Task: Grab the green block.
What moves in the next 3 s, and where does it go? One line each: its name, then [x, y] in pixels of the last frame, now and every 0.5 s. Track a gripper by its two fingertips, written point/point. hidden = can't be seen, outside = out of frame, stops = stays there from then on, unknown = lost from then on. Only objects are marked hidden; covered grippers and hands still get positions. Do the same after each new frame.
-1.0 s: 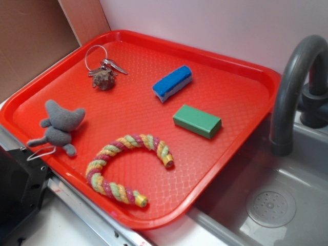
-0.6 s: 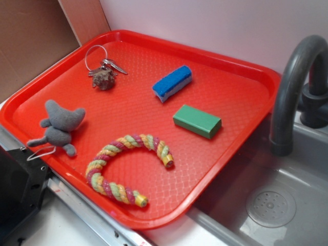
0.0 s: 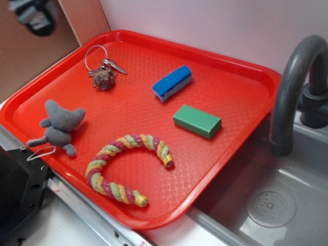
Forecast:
green block: [197, 121] [197, 121] [197, 121] [197, 121] [197, 121] [198, 120] [177, 93]
robot's right gripper: outside/[61, 14] [169, 14]/[150, 43] [202, 40]/[173, 70] [213, 78]/[188, 106] [219, 106]/[195, 133] [222, 117]/[204, 140] [202, 96]/[191, 118]

